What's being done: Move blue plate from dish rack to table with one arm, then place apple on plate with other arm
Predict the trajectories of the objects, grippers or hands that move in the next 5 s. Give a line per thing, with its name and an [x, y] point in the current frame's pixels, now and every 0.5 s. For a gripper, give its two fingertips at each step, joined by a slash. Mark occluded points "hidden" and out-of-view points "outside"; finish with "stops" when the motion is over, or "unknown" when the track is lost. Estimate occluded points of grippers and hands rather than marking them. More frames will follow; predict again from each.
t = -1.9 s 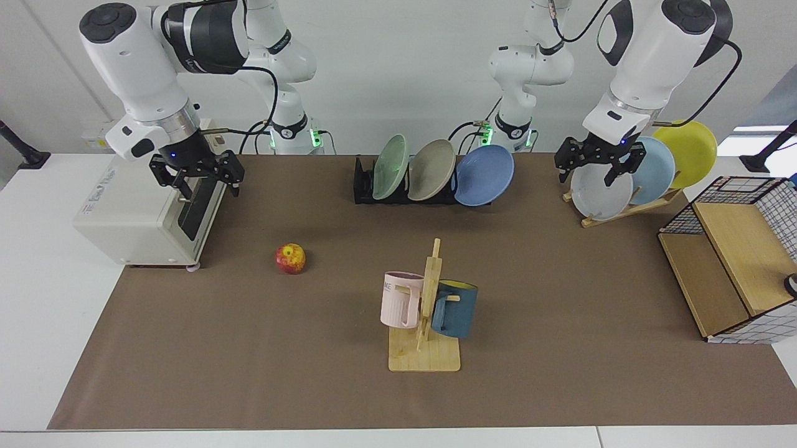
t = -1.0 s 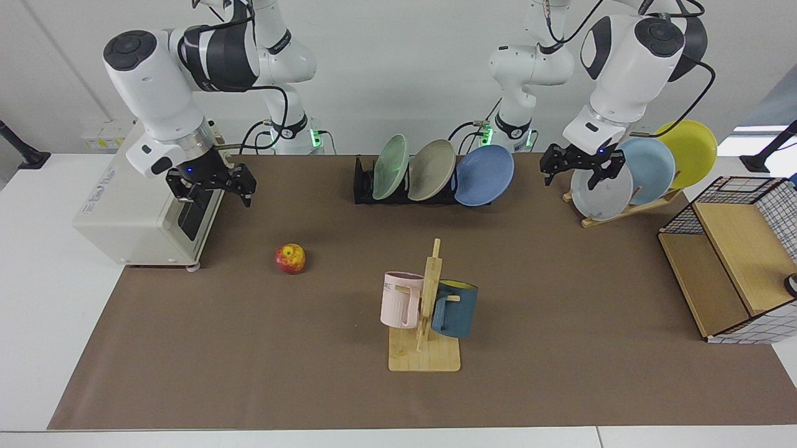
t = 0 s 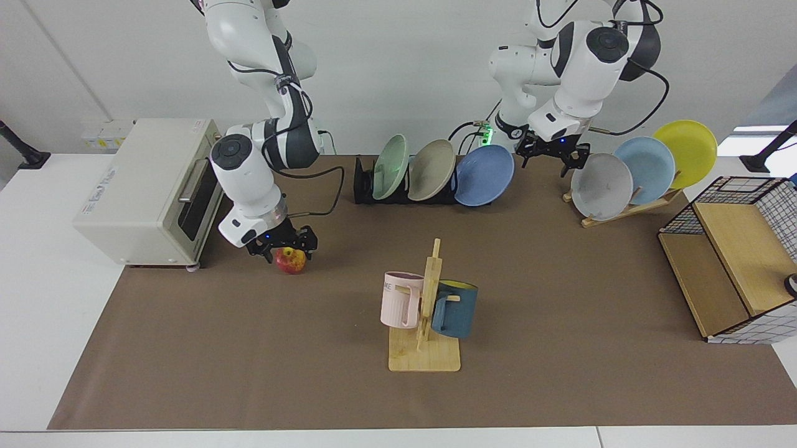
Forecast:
red-yellow apple: [290, 258] [290, 259] [290, 259] [289, 259] [289, 259] [289, 259] [289, 259] [284, 252] [278, 231] [283, 222] [294, 219]
blue plate: [483, 175] [483, 175] [483, 175] [483, 175] [483, 175] [483, 173] [500, 163] [519, 188] [502, 221] [468, 243] [444, 253]
robot's left gripper: [525, 167]/[561, 175] [518, 161]/[554, 170] [512, 170]/[545, 178] [498, 167]/[530, 174] [497, 168]/[520, 173] [508, 170]/[510, 170] [525, 152]/[528, 151] [555, 181]/[559, 181] [534, 218]/[537, 218] [493, 245]/[496, 246] [462, 256]/[470, 258]
robot's right gripper: [273, 261]/[309, 258] [270, 271]/[305, 267] [272, 268]/[306, 264] [277, 268]/[302, 266] [277, 268]/[302, 266] [277, 268]/[302, 266] [277, 268]/[302, 266] [271, 263]/[298, 260] [264, 237]/[293, 234] [271, 229]/[301, 227] [273, 227]/[303, 225]

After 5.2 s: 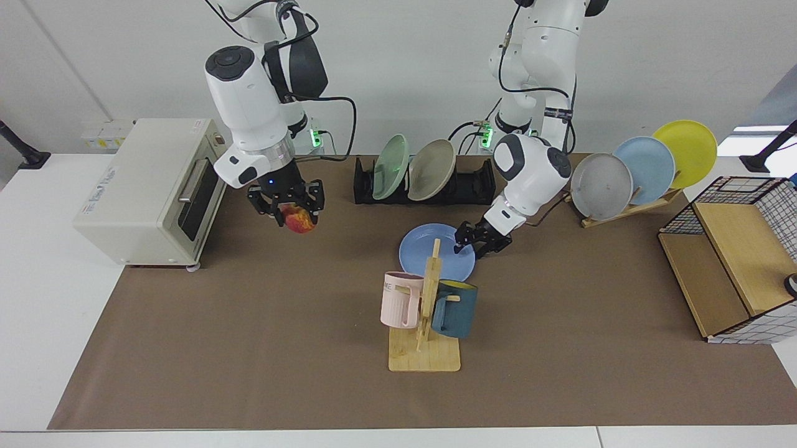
red-yellow apple: [299, 218] [343, 214] [395, 218] [425, 225] [430, 239] [431, 244] stops
robot's left gripper: [456, 252]/[476, 257] [487, 240]/[520, 245] [559, 226]/[598, 231] [601, 200]/[643, 207] [617, 186]/[661, 192] [616, 185]/[659, 191] [616, 185]/[660, 191] [613, 185]/[656, 189] [613, 186]/[656, 190] [609, 181]/[653, 183] [599, 175]/[644, 176]
robot's right gripper: [286, 224]/[316, 222] [332, 222]/[361, 220] [379, 222]/[406, 221] [421, 230]/[446, 229] [418, 246]/[442, 245] [410, 250]/[443, 250] [348, 233]/[387, 230] [254, 191]/[297, 182] [207, 169]/[254, 163] [192, 171]/[239, 167] [193, 171]/[240, 167]

